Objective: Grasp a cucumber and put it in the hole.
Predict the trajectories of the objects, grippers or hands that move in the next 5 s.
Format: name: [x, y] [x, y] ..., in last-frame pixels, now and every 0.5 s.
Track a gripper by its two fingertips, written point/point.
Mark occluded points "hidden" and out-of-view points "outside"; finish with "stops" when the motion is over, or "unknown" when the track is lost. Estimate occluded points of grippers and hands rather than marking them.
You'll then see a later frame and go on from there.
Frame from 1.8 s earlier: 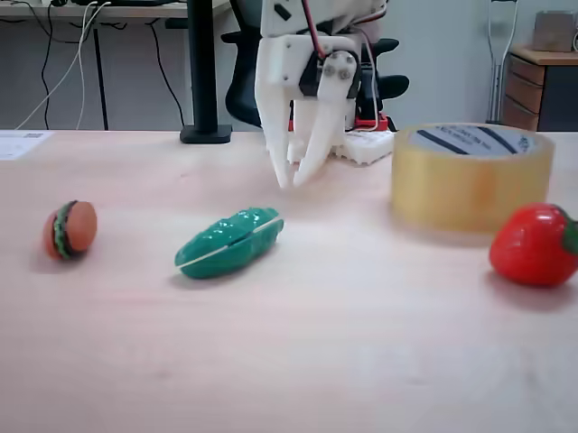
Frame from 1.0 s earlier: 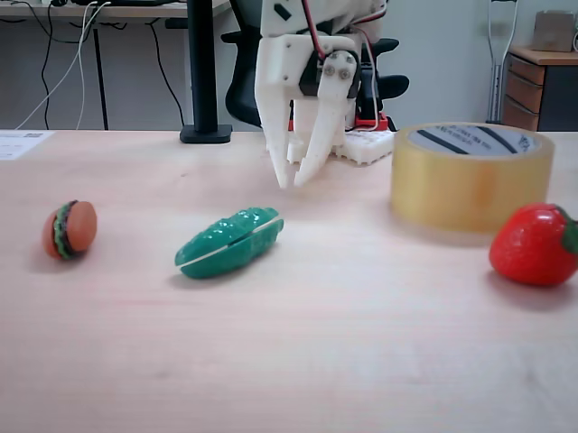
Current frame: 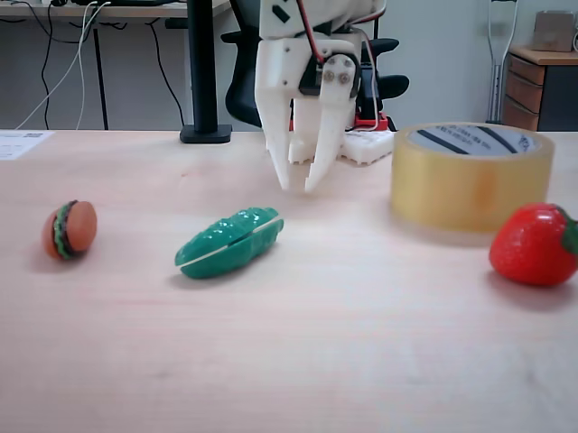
green toy cucumber: [229, 243] [229, 243] [229, 243] [229, 243] [229, 243] [229, 243] [229, 243] [227, 239] [222, 234] [219, 227] [243, 154]
white robot gripper: [285, 189]/[308, 191] [275, 159]/[312, 163] [252, 151]/[349, 156] [240, 175]/[354, 183] [224, 206]/[329, 216] [213, 224]/[310, 241] [212, 235]/[306, 262] [217, 235]/[289, 263] [222, 231]/[261, 254] [219, 224]/[259, 249] [240, 150]/[287, 176]

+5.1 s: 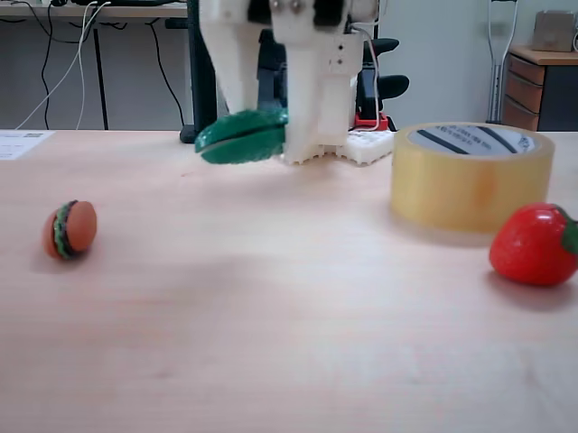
green toy cucumber: [249, 136] [345, 94] [431, 61] [473, 73] [479, 118] [488, 139] [490, 155] [485, 161] hidden hidden hidden
white robot gripper: [246, 132]/[294, 158] [331, 104]/[382, 113] [407, 82]/[461, 77] [446, 75]/[499, 66] [449, 78]/[510, 67] [446, 82]/[540, 55] [419, 86]/[534, 55] [358, 97]/[469, 82] [317, 125]/[412, 125] [312, 156]/[354, 156] [310, 176]/[326, 174]

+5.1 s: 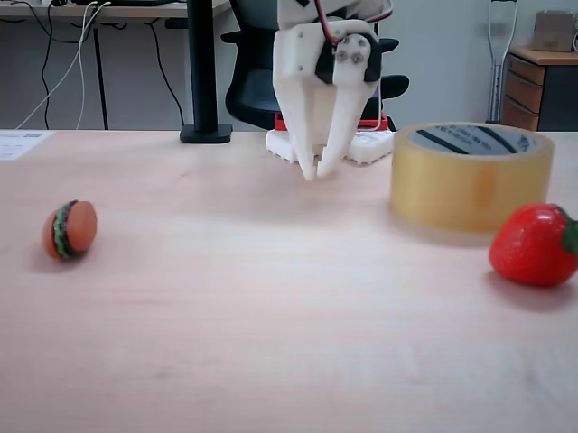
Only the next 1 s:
white robot gripper: [310, 180]/[322, 177] [292, 183]/[303, 181] [288, 184]/[299, 181]

